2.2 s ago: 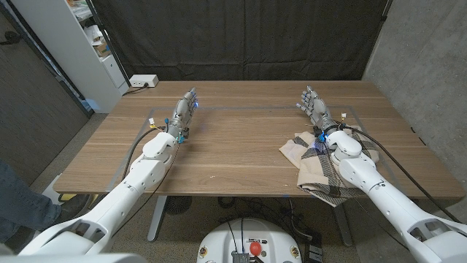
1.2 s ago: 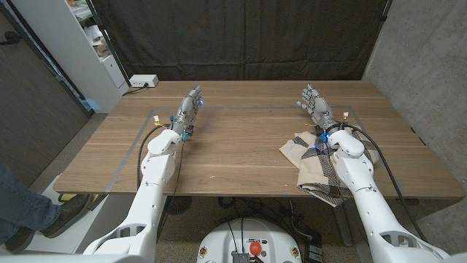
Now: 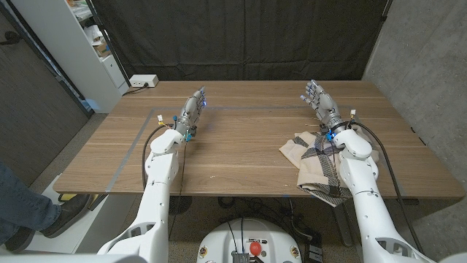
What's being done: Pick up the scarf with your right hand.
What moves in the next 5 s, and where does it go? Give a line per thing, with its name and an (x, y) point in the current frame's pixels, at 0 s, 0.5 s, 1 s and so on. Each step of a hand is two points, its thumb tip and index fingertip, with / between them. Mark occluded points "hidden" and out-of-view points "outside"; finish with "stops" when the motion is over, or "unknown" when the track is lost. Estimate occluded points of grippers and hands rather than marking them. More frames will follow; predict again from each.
left hand: (198, 91)/(203, 86) (200, 91)/(204, 86) (201, 90)/(205, 85) (201, 89)/(206, 84) (201, 89)/(206, 84) (202, 88)/(207, 83) (202, 88)/(207, 83) (203, 87)/(208, 82) (204, 86)/(209, 81) stops
right hand: (318, 86)/(313, 80) (322, 84)/(317, 79) (325, 83)/(320, 77) (327, 82)/(322, 76) (330, 82)/(325, 75) (332, 81)/(325, 73) (335, 79)/(325, 72) (336, 79)/(327, 71) (338, 78)/(330, 71) stops

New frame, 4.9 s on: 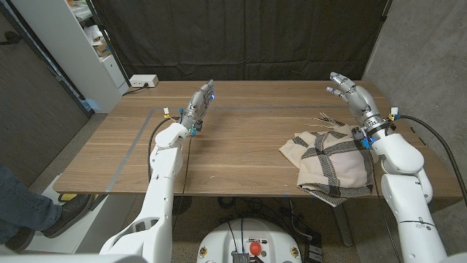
right hand: (337, 78)/(332, 73) (336, 80)/(333, 75) (336, 81)/(335, 75) (336, 83)/(336, 77) (335, 86)/(338, 78) (335, 90)/(339, 79) (335, 93)/(340, 81) (336, 96)/(342, 83) (334, 101)/(341, 86) (331, 107)/(339, 90) (330, 113)/(339, 93)

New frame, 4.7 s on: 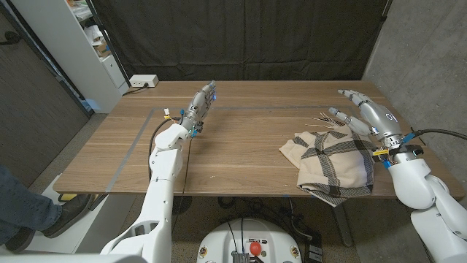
right hand: (330, 110)/(339, 91) (331, 115)/(340, 94) (330, 118)/(339, 97) (328, 123)/(334, 102) (326, 125)/(333, 105) (325, 128)/(332, 109) (324, 132)/(333, 112) (324, 137)/(332, 117) (324, 142)/(331, 121) (323, 145)/(330, 124) (322, 148)/(329, 126)

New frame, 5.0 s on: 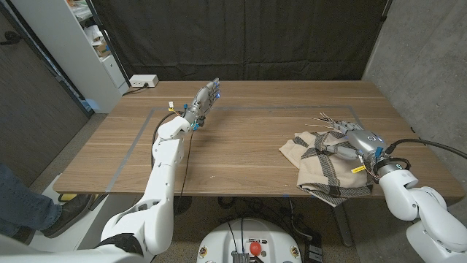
right hand: (322, 148)/(329, 126) (321, 150)/(329, 128) (320, 153)/(329, 132) (320, 157)/(330, 136) (321, 159)/(330, 138) (321, 160)/(330, 139) (322, 160)/(330, 139) (324, 160)/(329, 139) (326, 157)/(328, 140) (328, 154)/(329, 141) (328, 153)/(329, 141)

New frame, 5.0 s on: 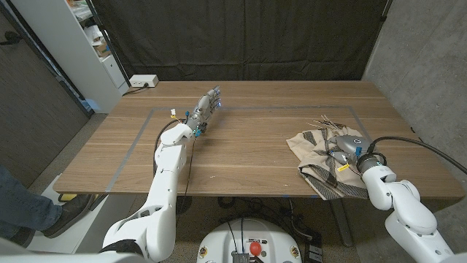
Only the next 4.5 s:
beige plaid scarf: (333, 160) (332, 159) (331, 157) (332, 154) (333, 152) (334, 149) (335, 147) (337, 143) (340, 138) (341, 135)
right hand: (328, 153)/(329, 141) (329, 150)/(331, 141) (332, 145)/(335, 137) (334, 140)/(337, 132) (337, 135)/(340, 127) (341, 130)/(344, 122) (345, 126)/(347, 117) (349, 120)/(351, 111) (353, 113)/(355, 104) (355, 109)/(358, 100)

